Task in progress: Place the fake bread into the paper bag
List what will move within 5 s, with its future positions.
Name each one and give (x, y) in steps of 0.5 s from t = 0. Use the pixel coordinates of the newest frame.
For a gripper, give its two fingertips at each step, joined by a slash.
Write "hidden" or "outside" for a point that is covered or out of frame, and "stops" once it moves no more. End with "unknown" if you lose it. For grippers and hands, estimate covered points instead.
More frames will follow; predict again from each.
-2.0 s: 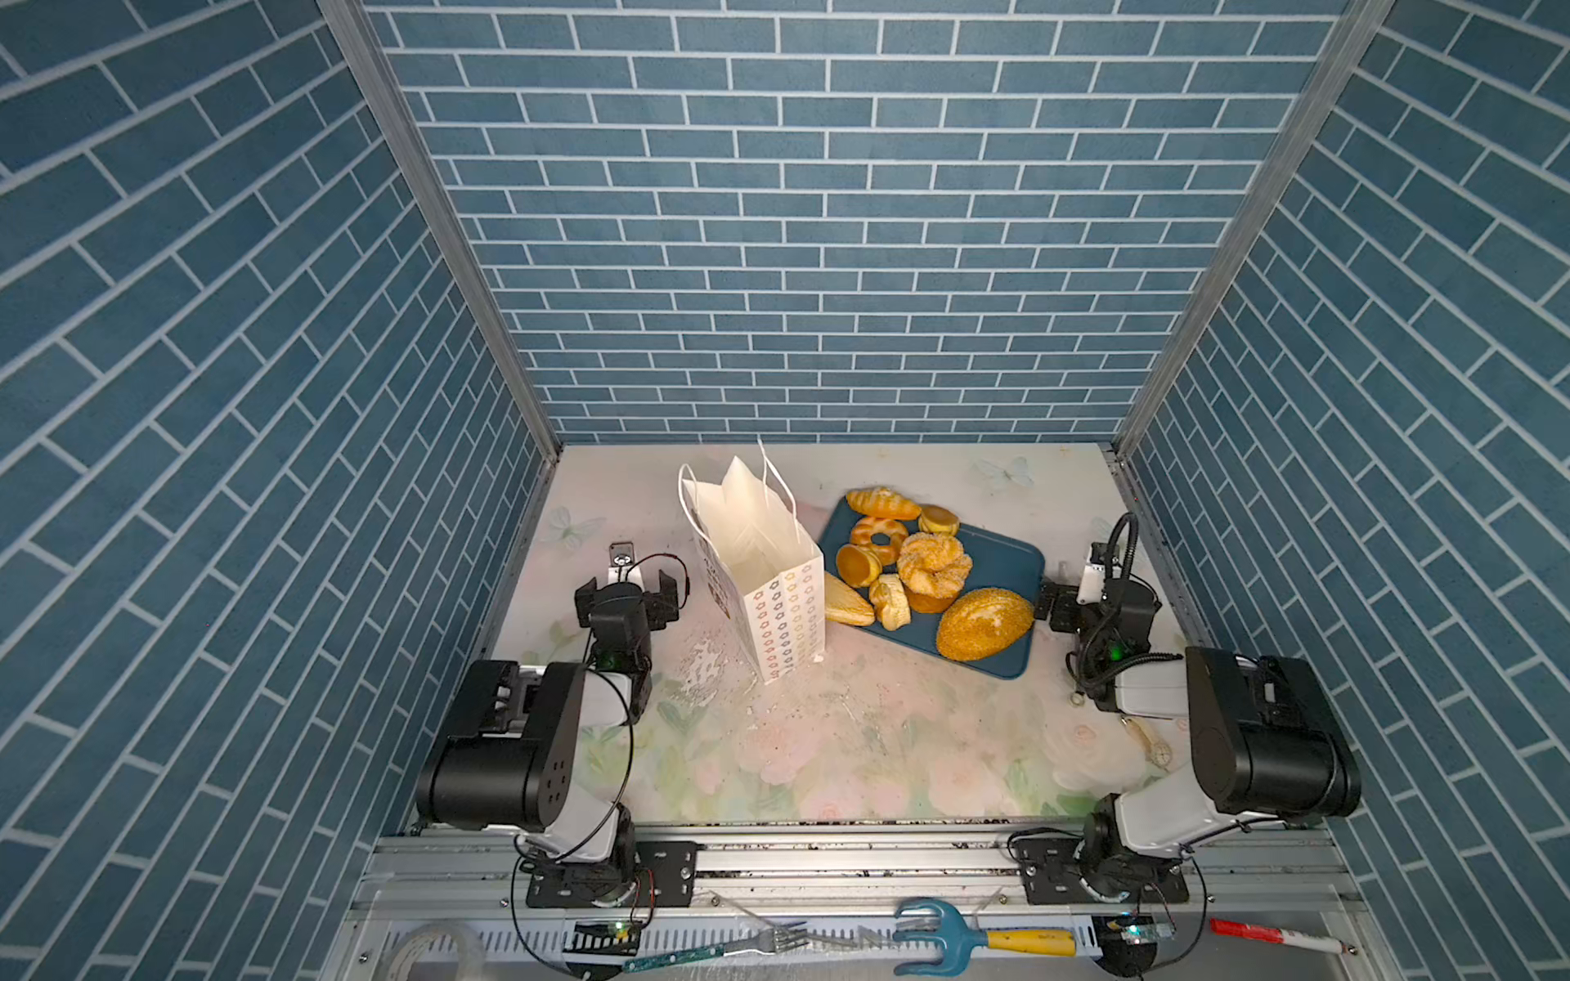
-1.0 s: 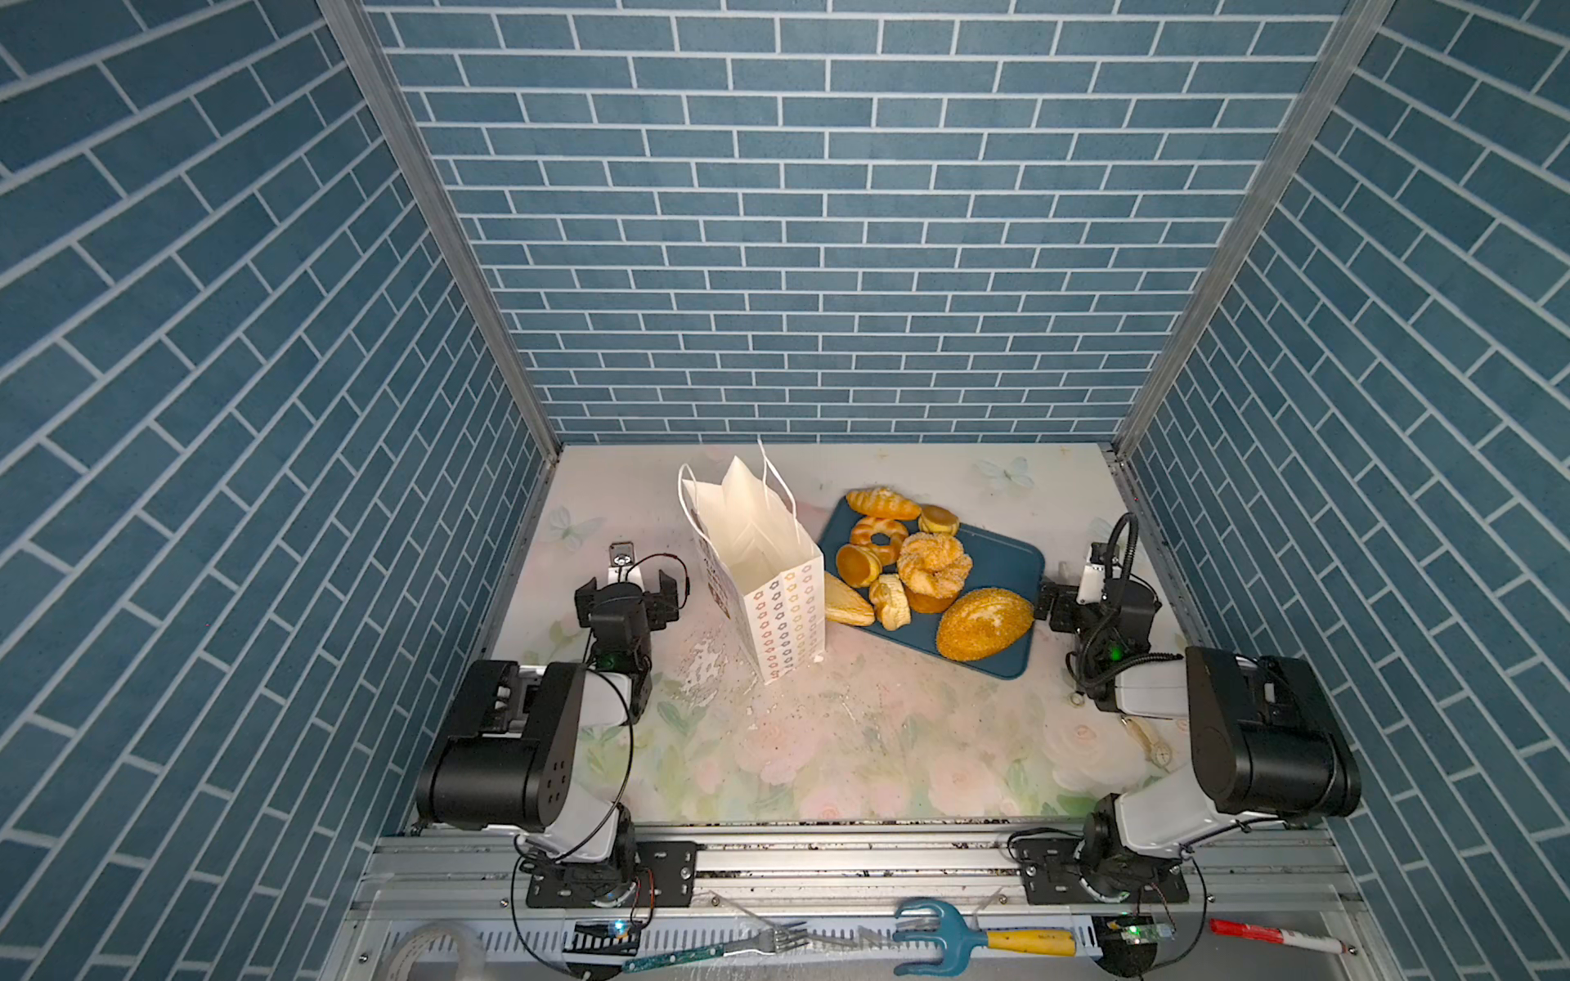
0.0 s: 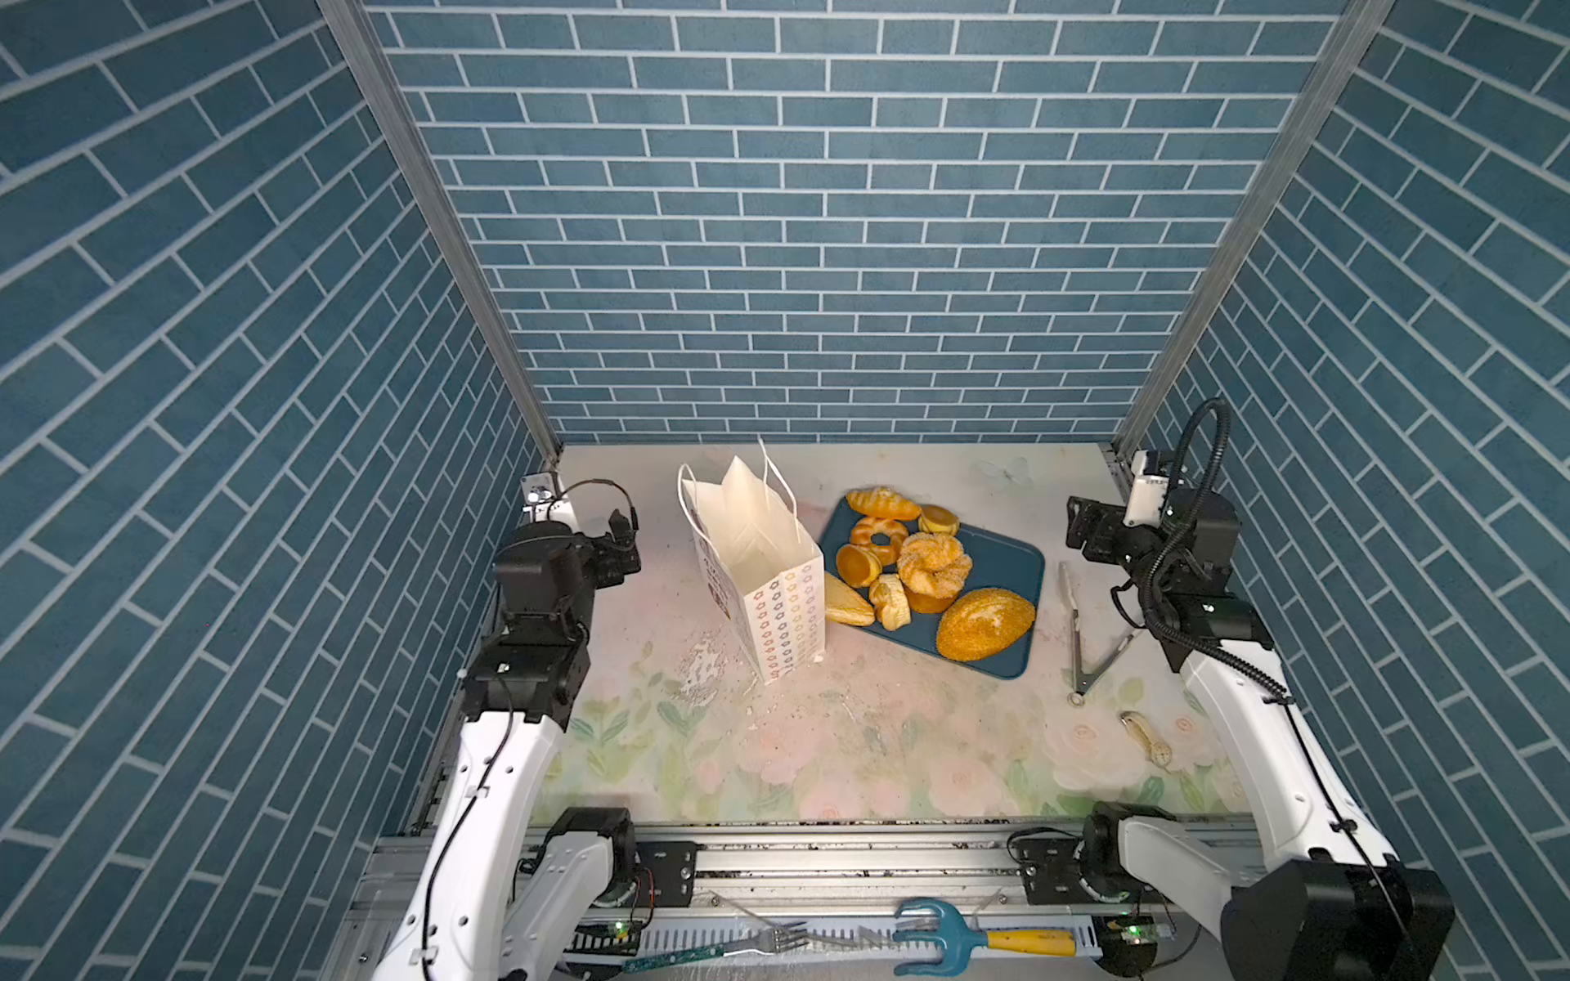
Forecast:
robot's left gripper: (543, 529)/(615, 515) (586, 491)/(650, 483) (682, 506)/(718, 506) (685, 508)/(685, 508) (674, 498)/(674, 498) (676, 482)/(676, 482) (639, 486)/(685, 489) (572, 503)/(626, 491) (580, 517)/(630, 501) stops
robot's right gripper: (1070, 501)/(1124, 509) (952, 484)/(993, 474) (869, 518)/(899, 501) (816, 579)/(840, 561) (802, 589)/(825, 572) (791, 575)/(815, 558) (870, 525)/(906, 515) (1045, 583)/(1092, 594) (1070, 644)/(1116, 665) (1071, 651)/(1114, 672) (1075, 645)/(1109, 659)

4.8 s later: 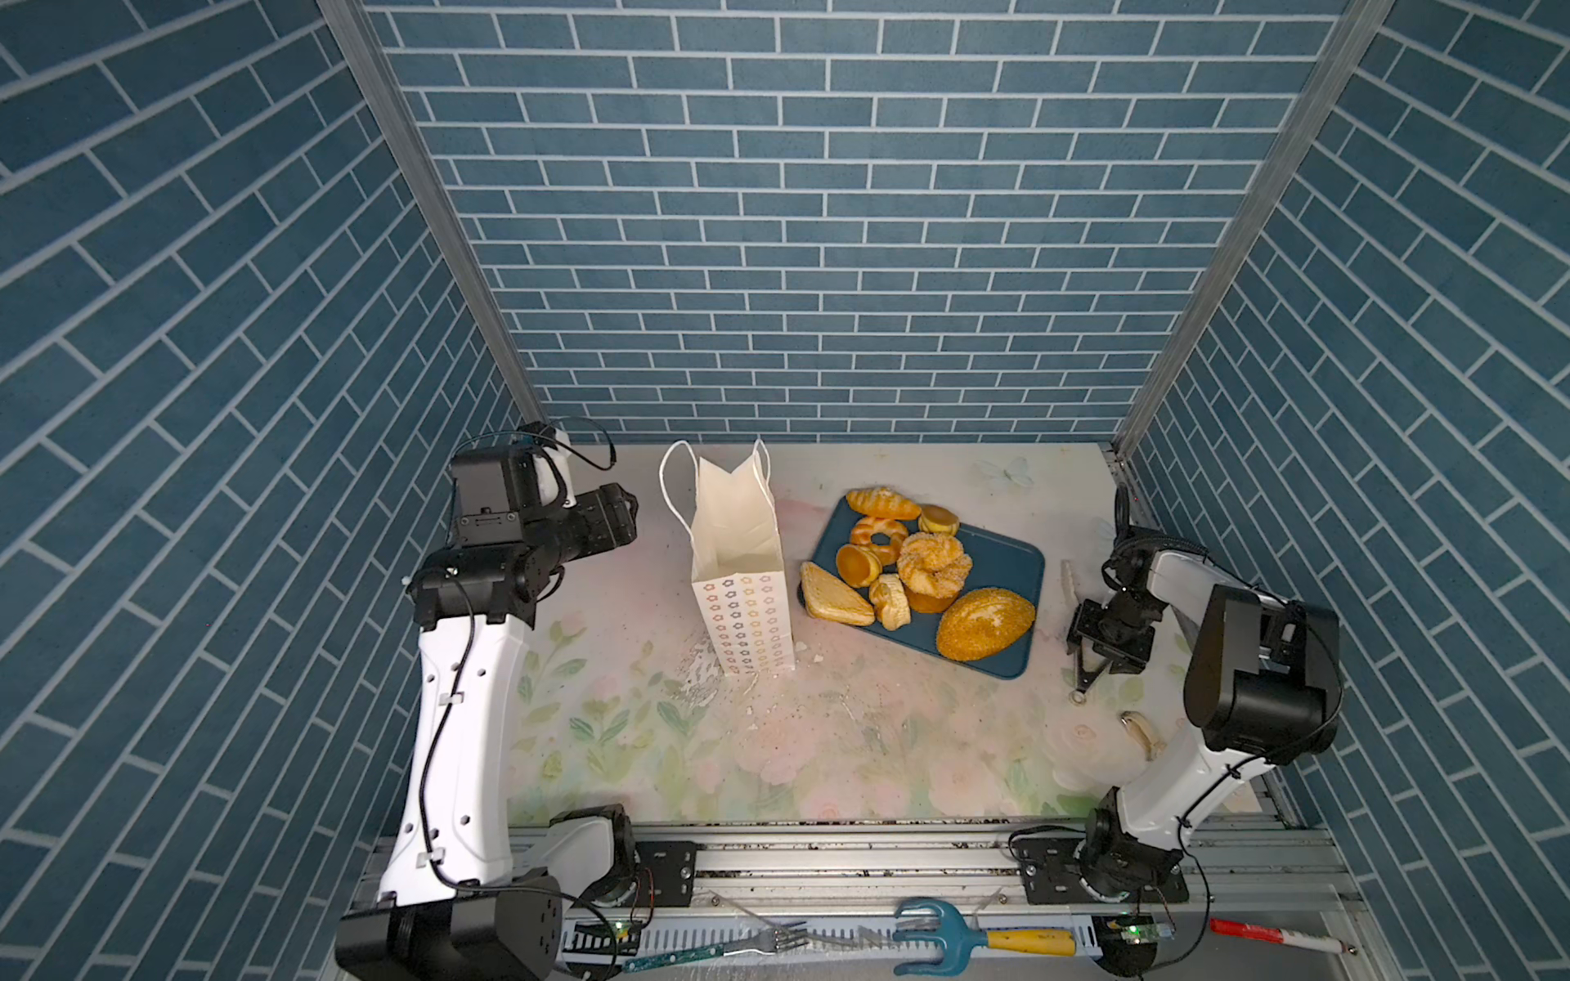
metal tongs with white tips: (1094, 633) (1091, 614) (1089, 604) (1087, 605) (1085, 606) (1083, 604) (1085, 599) (1099, 577) (1108, 560) (1040, 534) (997, 563)
robot's right gripper: (1071, 653)/(1109, 671) (1077, 631)/(1108, 640) (1073, 621)/(1112, 633) (1079, 623)/(1119, 636) (1068, 632)/(1108, 643) (1065, 630)/(1103, 641) (1069, 627)/(1100, 636) (1099, 590)/(1129, 598) (1104, 588)/(1135, 595) (1061, 544)/(1092, 545) (1015, 589)/(1039, 587)

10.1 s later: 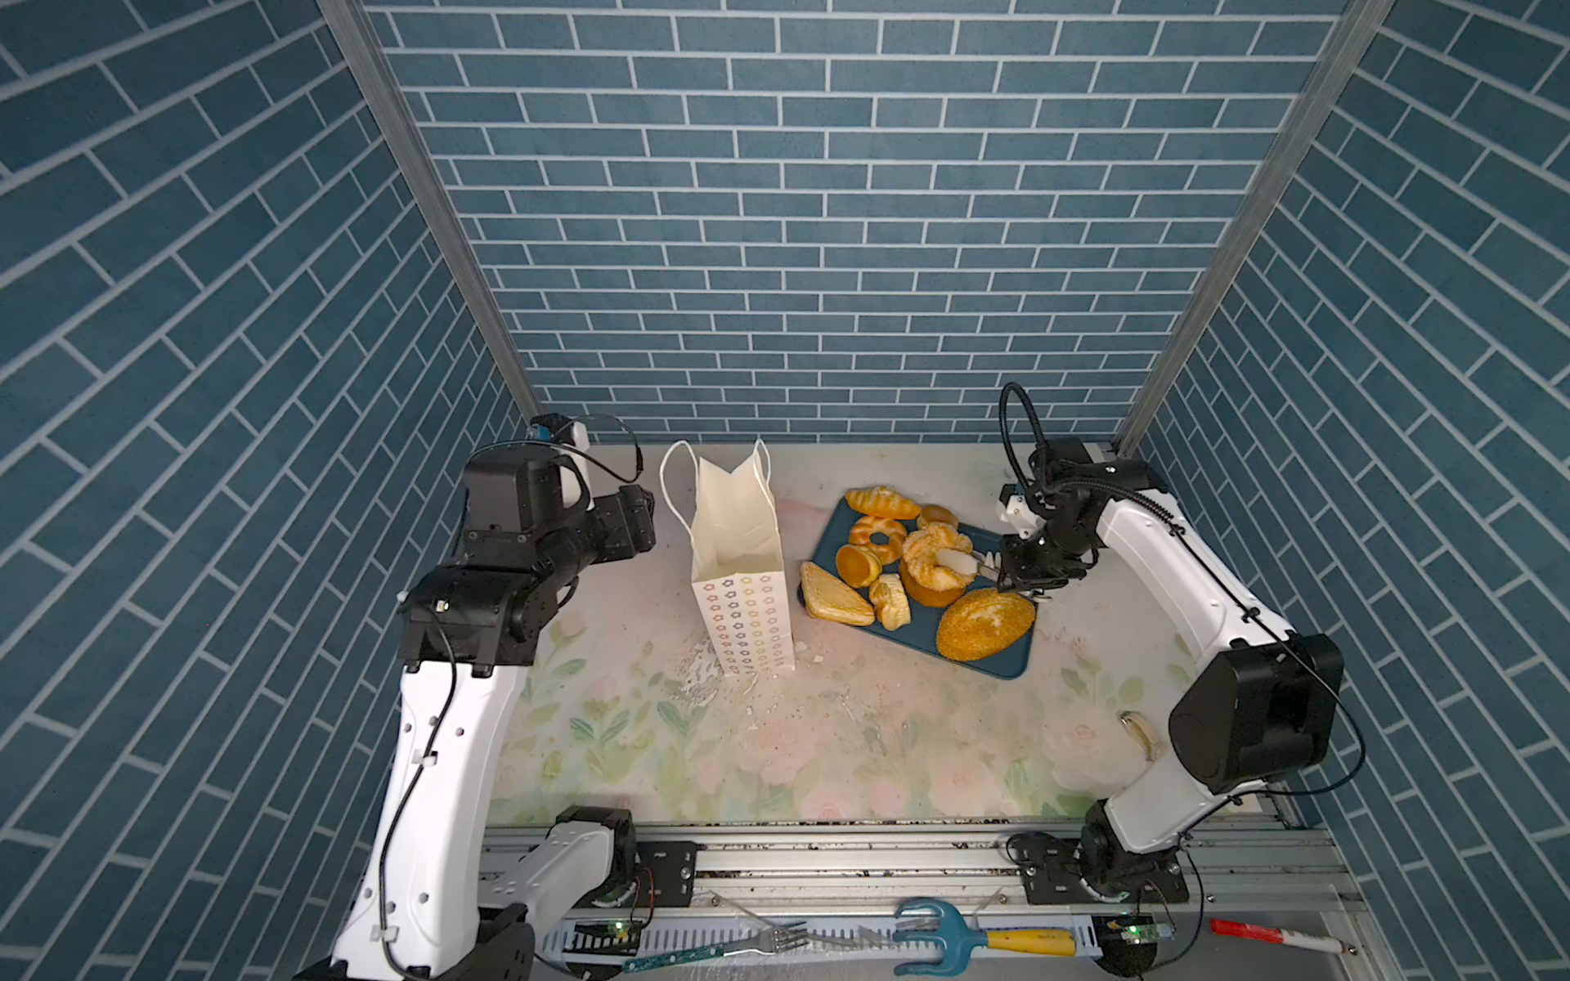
metal tongs with white tips: (981, 567) (993, 549) (941, 464) (888, 434) (826, 454) (790, 481) (803, 508) (841, 480) (824, 464) (775, 476) (779, 520)
large round twisted bread: (937, 564) (947, 537) (879, 439) (814, 409) (746, 439) (711, 469) (732, 498) (768, 464) (744, 450) (692, 466) (702, 515)
robot's left gripper: (593, 508)/(650, 499) (596, 507)/(653, 498) (639, 488)/(690, 484) (669, 490)/(682, 488) (669, 497)/(669, 497) (660, 508)/(660, 508) (654, 510)/(654, 510) (641, 517)/(672, 505) (598, 471)/(650, 457) (621, 476)/(654, 468) (629, 480)/(631, 479)
robot's right gripper: (1000, 589)/(1014, 588) (1014, 576)/(1029, 575) (993, 484)/(1008, 479) (922, 474)/(936, 464) (879, 496)/(891, 482) (846, 522)/(858, 507) (851, 545)/(863, 531) (894, 520)/(908, 506) (891, 498)/(905, 483) (836, 517)/(847, 500) (830, 565)/(840, 549)

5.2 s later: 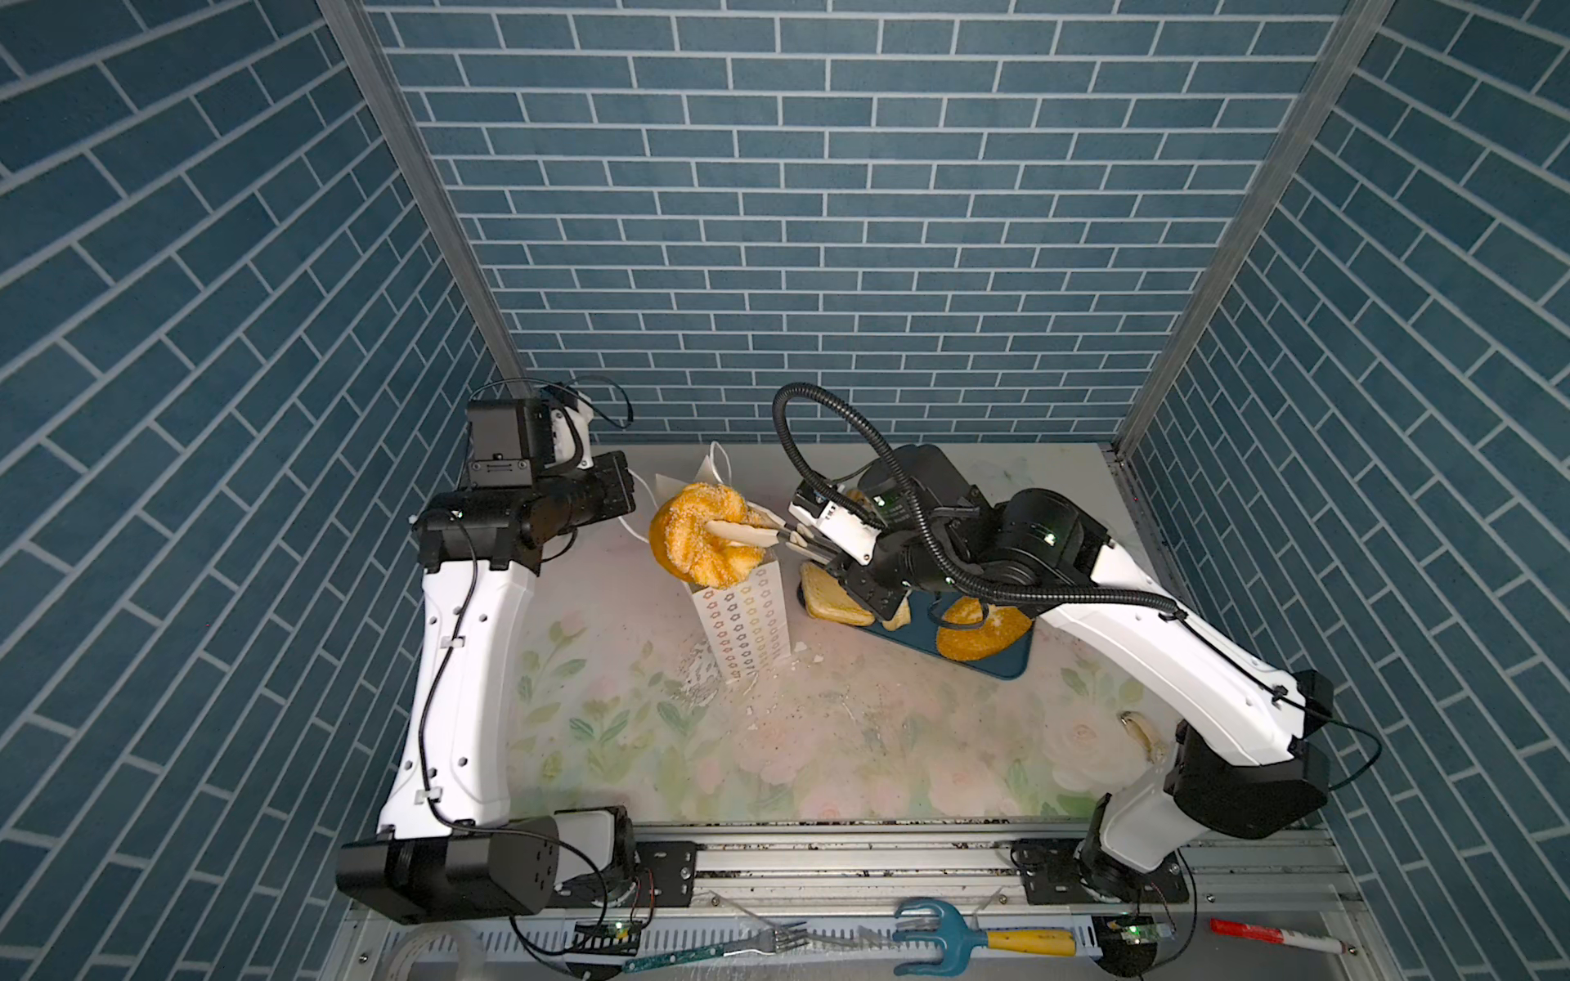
metal tongs with white tips: (780, 537) (794, 516) (782, 510) (801, 486) (820, 463) (839, 439) (926, 495) (913, 576) (918, 592) (935, 571) (964, 498)
large round twisted bread: (706, 535) (728, 509) (719, 505) (722, 526) (725, 548) (729, 569) stops
small pale braided bread: (891, 601) (891, 601) (891, 601) (891, 601) (891, 601) (891, 601) (891, 601) (891, 601) (895, 598) (908, 570) (922, 476)
robot's left gripper: (630, 480)/(630, 480) (630, 480)/(630, 480) (634, 478)/(634, 478) (633, 476)/(633, 476) (638, 468)/(638, 468) (641, 467)/(641, 467) (613, 470)/(651, 461) (607, 473)/(653, 463) (610, 485)/(657, 475) (604, 490)/(652, 481) (599, 491)/(647, 479)
robot's right gripper: (832, 567)/(841, 551) (852, 542)/(864, 527) (829, 540)/(840, 525) (827, 534)/(840, 517) (820, 517)/(837, 496) (880, 482)/(899, 465) (952, 539)/(972, 529) (936, 599)/(956, 591) (942, 618)/(956, 613) (965, 604)/(979, 599) (986, 532)/(1002, 527)

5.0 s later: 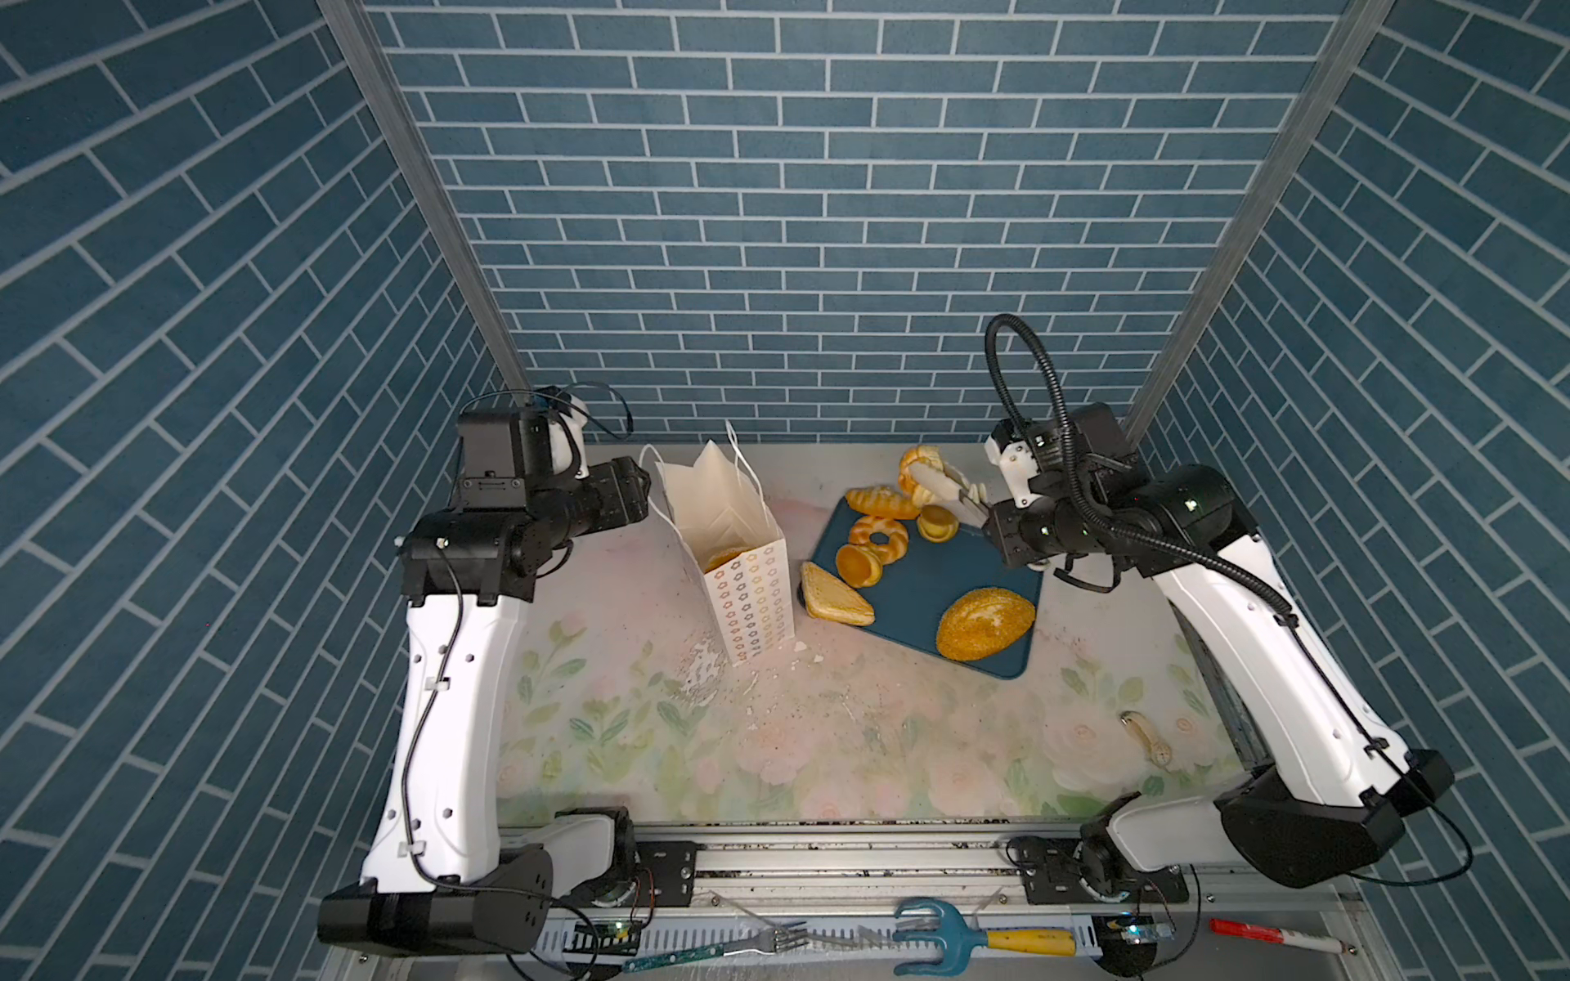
metal tongs with white tips: (964, 498) (836, 444) (776, 492) (770, 519) (771, 515) (813, 490) (910, 532) (869, 586) (856, 601) stops
small pale braided bread: (922, 476) (765, 417) (711, 476) (712, 517) (715, 556) stops
robot's left gripper: (599, 491)/(647, 479) (612, 487)/(659, 476) (632, 486)/(645, 482) (634, 486)/(643, 484) (634, 487)/(645, 485) (633, 484)/(643, 482) (633, 473)/(639, 471) (627, 480)/(654, 473) (644, 493)/(663, 489) stops
robot's right gripper: (986, 532)/(1002, 527) (891, 491)/(904, 478) (826, 533)/(836, 519) (811, 552)/(822, 539) (811, 549)/(827, 530) (875, 507)/(893, 487) (948, 567)/(964, 550) (902, 614)/(916, 597) (883, 625)/(897, 606) (886, 620)/(897, 605) (889, 613)/(898, 601)

